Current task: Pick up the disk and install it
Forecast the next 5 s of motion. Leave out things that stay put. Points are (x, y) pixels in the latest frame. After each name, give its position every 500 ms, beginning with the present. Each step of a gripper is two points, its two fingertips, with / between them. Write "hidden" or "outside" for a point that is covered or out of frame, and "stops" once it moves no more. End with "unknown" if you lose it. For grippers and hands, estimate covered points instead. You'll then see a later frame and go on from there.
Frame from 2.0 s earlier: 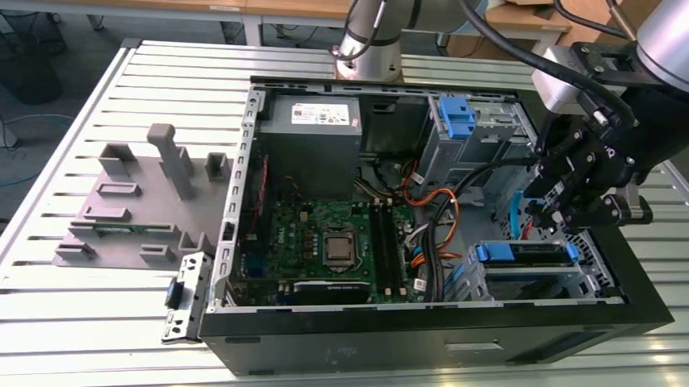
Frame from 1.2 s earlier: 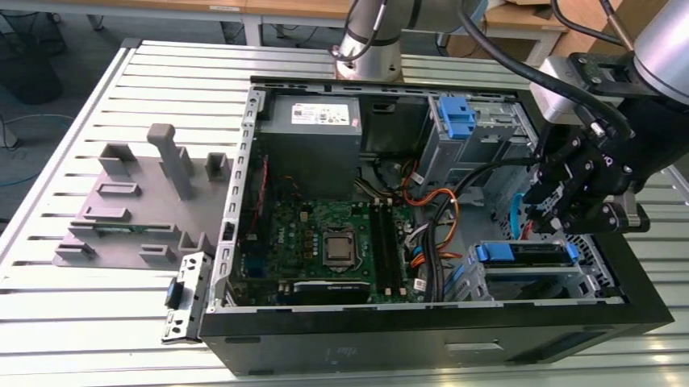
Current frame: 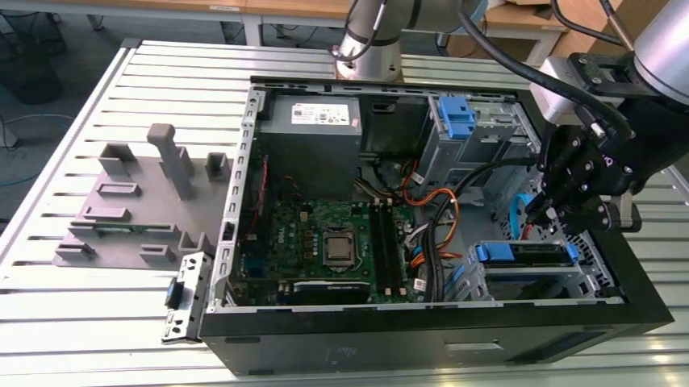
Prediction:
black robot gripper: (527, 210)/(533, 217) (528, 210)/(534, 218) (529, 212)/(534, 220) (530, 216)/(535, 223) (531, 219)/(537, 227) (532, 223)/(537, 230) (531, 226)/(537, 234) (531, 229)/(536, 237) (530, 232)/(536, 240) stops

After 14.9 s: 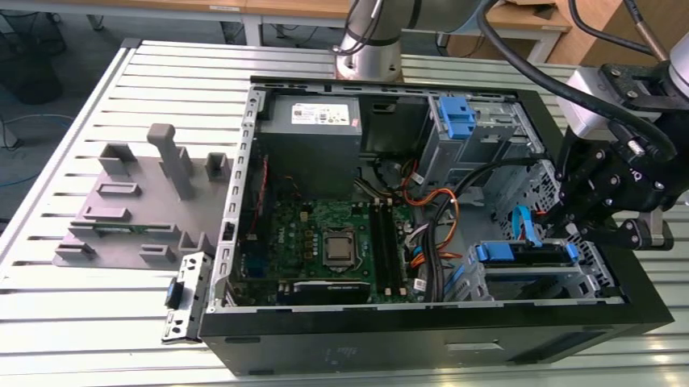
black robot gripper: (543, 219)/(551, 232) (543, 219)/(551, 232) (543, 219)/(552, 232) (544, 218)/(553, 230) (546, 216)/(554, 229) (546, 216)/(554, 229) (546, 216)/(555, 229) (548, 216)/(556, 228) (551, 217)/(556, 227) stops

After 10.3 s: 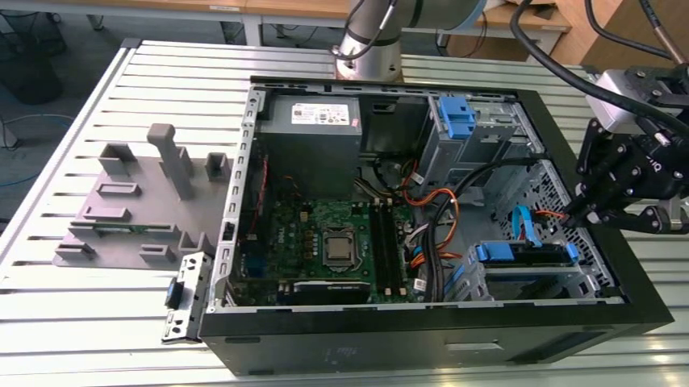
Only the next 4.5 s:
black robot gripper: (563, 215)/(567, 225) (562, 214)/(567, 224) (558, 214)/(562, 224) (557, 219)/(561, 228) (559, 226)/(563, 234) (560, 231)/(565, 239) (561, 235)/(565, 243) stops

